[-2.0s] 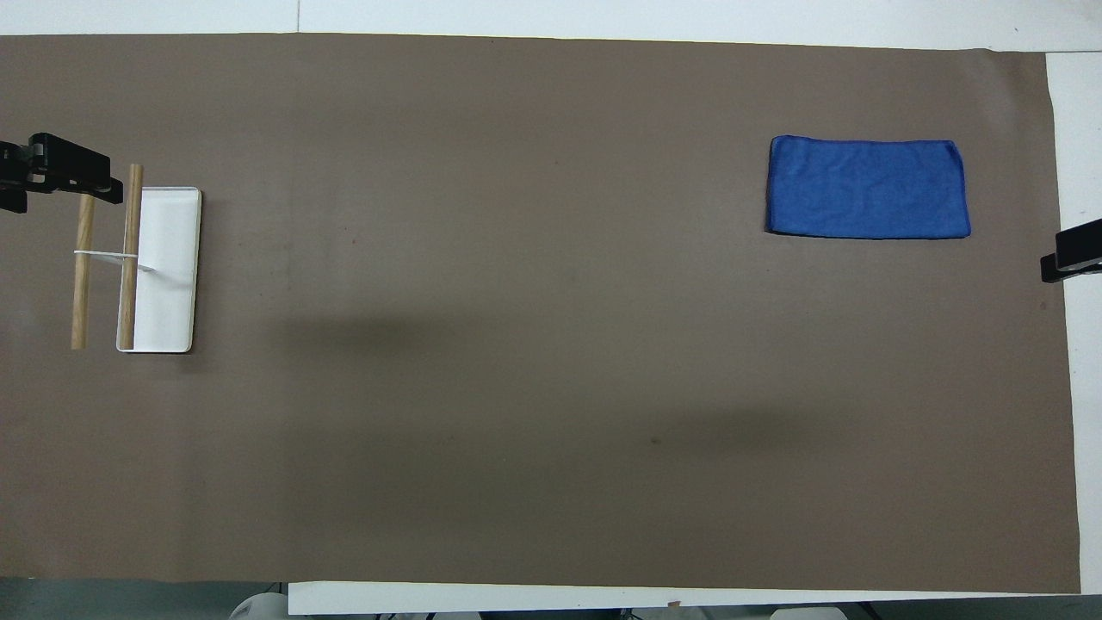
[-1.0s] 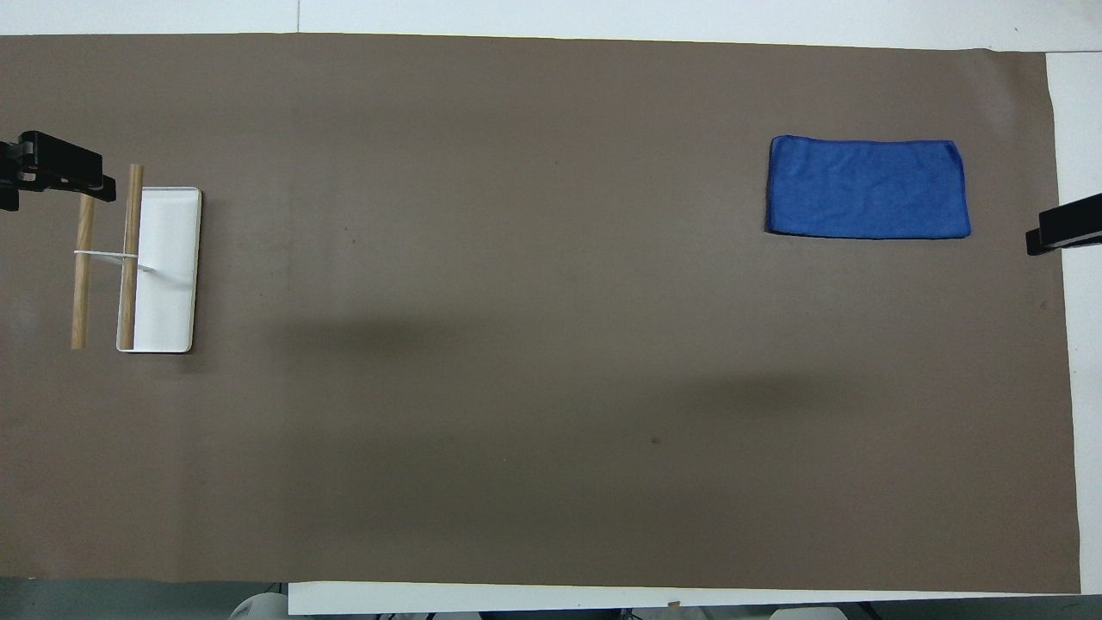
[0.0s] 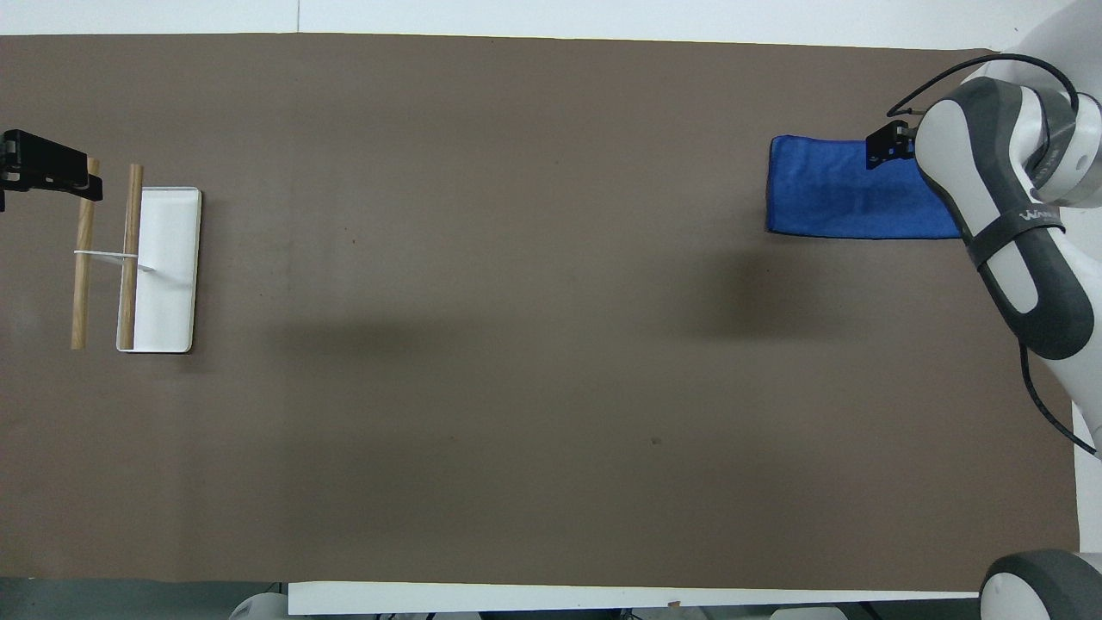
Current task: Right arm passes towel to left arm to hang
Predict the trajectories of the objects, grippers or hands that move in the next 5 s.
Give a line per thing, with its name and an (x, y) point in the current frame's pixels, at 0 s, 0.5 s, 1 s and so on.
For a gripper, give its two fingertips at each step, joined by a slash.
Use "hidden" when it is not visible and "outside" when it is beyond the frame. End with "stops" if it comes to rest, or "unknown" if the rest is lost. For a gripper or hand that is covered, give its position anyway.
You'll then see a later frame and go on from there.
blue towel: (868, 188) (868, 188) (868, 188) (866, 188) (855, 190) (779, 202) (653, 215) (559, 248) (489, 260) stops
robot's left gripper: (93, 189)/(3, 200) (105, 200)/(15, 209) (108, 201)/(19, 210) (125, 201)/(36, 207) (132, 204)/(43, 209) (144, 201)/(55, 209) (201, 175)/(134, 218) (270, 142)/(241, 220) (383, 153)/(371, 234) (420, 178)/(410, 250) (452, 193)/(446, 249)
robot's right gripper: (932, 169)/(869, 165) (908, 180)/(848, 177) (897, 182)/(841, 180) (884, 183)/(847, 184) (858, 190)/(855, 190) (792, 175)/(789, 174) (677, 180)/(675, 177) (585, 211)/(583, 207) (521, 228)/(519, 224) stops

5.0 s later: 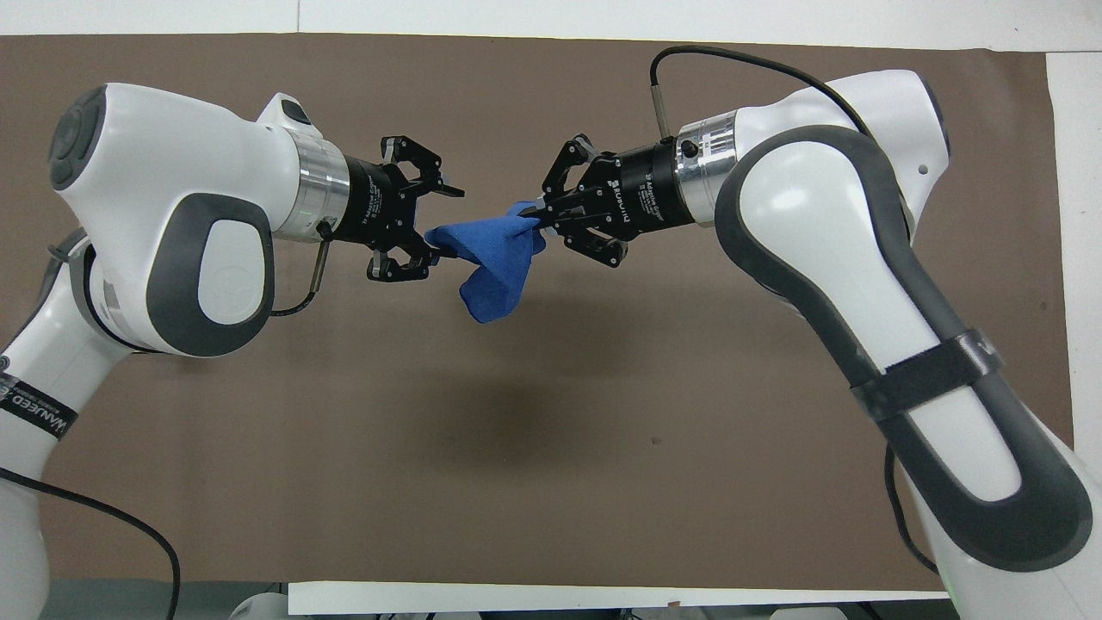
blue towel: (492, 258) (499, 257) (496, 256) (514, 252) (473, 250) (417, 242) (359, 235) (312, 201) (291, 170) stops
robot's left gripper: (453, 193)/(447, 249) (478, 229)/(476, 242) (479, 235)/(479, 237) (479, 235)/(479, 236) (470, 227)/(470, 228) (393, 205)/(392, 207) (312, 198)/(311, 200) (277, 175)/(276, 177) (253, 133)/(252, 135) stops
robot's right gripper: (525, 223)/(523, 219) (525, 223)/(523, 219) (517, 221)/(515, 215) (542, 239)/(514, 184) (656, 206)/(595, 171) (857, 163)/(781, 148) (1049, 167)/(948, 148) outside/(1011, 160) outside/(1023, 162) outside/(1022, 163) outside/(1067, 209)

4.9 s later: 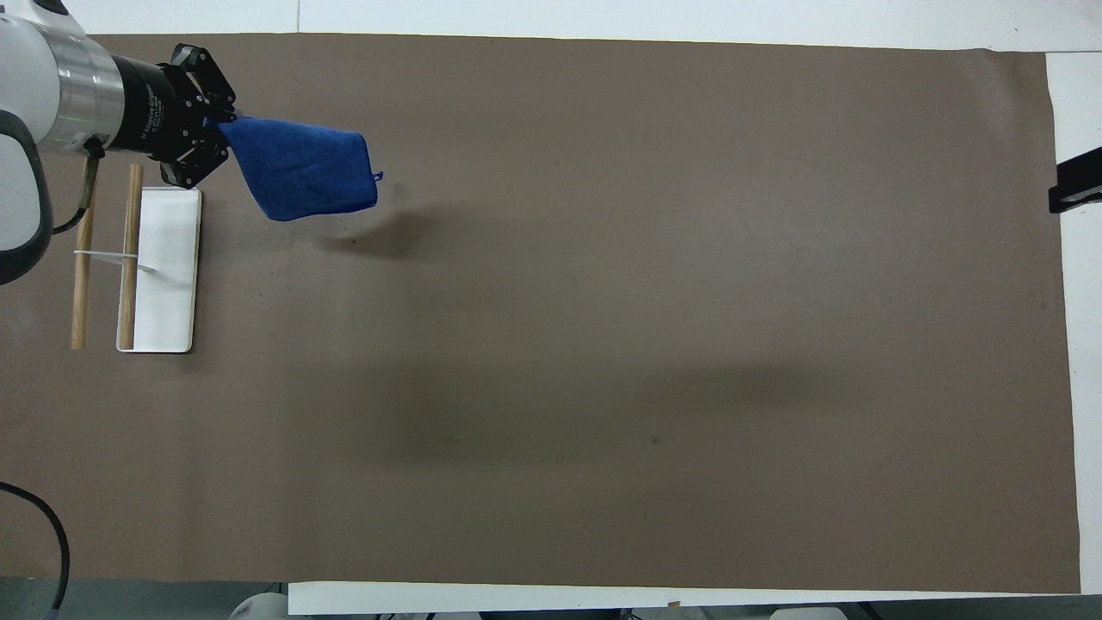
blue towel: (305, 167) (200, 181) (138, 208) (105, 210) (86, 210) (91, 214) (96, 217) (95, 217) (128, 225) stops
robot's left gripper: (252, 128)/(251, 130) (153, 143)/(153, 145) (77, 180)/(77, 182) (30, 185)/(30, 187) outside outside outside outside outside outside (69, 160)/outside
robot's right gripper: outside/(1059, 201) outside/(1050, 238) stops

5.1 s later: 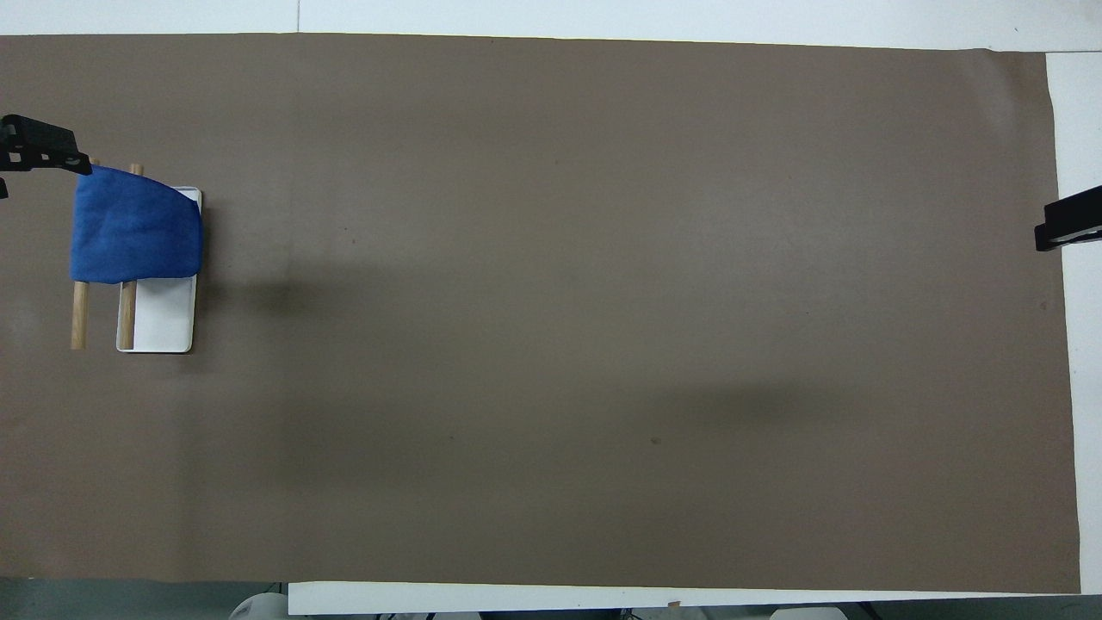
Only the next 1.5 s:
robot's left gripper: (80, 164)/(4, 187) (126, 188)/(34, 194) (134, 188)/(45, 196) (134, 190)/(46, 198)

